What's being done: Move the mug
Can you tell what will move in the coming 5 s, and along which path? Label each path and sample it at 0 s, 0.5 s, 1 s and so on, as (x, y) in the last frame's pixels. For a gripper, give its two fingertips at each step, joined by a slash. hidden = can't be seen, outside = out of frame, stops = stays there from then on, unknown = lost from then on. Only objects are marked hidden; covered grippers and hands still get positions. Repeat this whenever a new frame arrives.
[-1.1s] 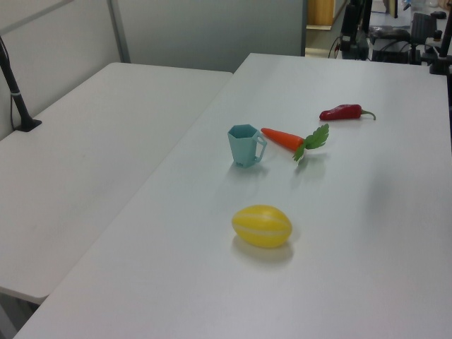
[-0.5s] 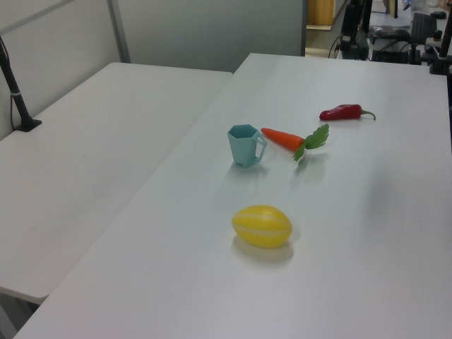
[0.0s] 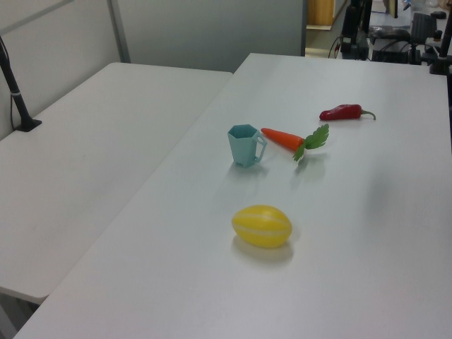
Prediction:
teal hexagonal mug: (246, 145) (246, 145) (246, 145) (246, 145) (246, 145) (246, 145) (246, 145) (246, 145) (246, 145) (245, 142) (247, 123)
black robot gripper: (345, 51)/(352, 44) (336, 53)/(345, 46) (315, 67)/(327, 57) (297, 89)/(310, 78) (284, 107)/(296, 94) (273, 124)/(284, 113) (266, 139)/(275, 129) (261, 149)/(270, 139) (260, 152)/(267, 144) (260, 148)/(264, 144) (263, 129)/(267, 125)

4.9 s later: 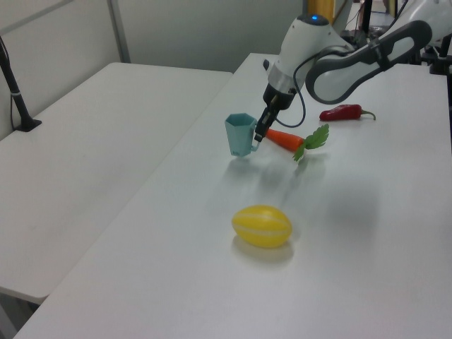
teal hexagonal mug: (242, 134) (259, 92) (299, 70) (342, 85) (362, 117) (361, 138) (360, 144) stops
black robot gripper: (258, 141)/(261, 137) (276, 96)/(281, 93) (319, 69)/(322, 66) (363, 81)/(366, 77) (383, 111)/(384, 106) (381, 135)/(383, 130) (381, 141)/(383, 135) (383, 146)/(387, 135) (387, 116)/(388, 105) (387, 69)/(382, 62) (381, 53)/(376, 48)

